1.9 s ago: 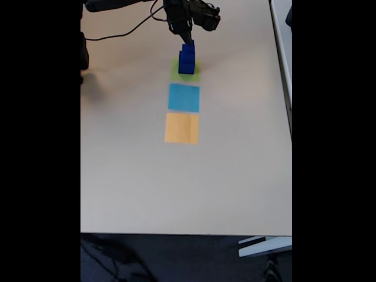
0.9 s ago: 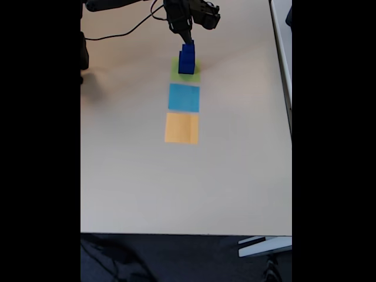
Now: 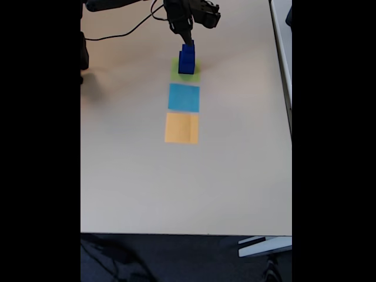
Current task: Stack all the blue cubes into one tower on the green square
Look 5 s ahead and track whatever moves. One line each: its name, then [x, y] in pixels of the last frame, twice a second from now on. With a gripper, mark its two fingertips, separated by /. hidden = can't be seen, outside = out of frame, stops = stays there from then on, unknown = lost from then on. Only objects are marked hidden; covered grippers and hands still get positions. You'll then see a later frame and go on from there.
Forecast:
gripper: [191, 39]/[192, 45] [207, 26]/[208, 31] outside outside outside [149, 19]/[149, 19] [147, 35]/[147, 35] [142, 57]/[142, 57] [134, 65]/[134, 65] stops

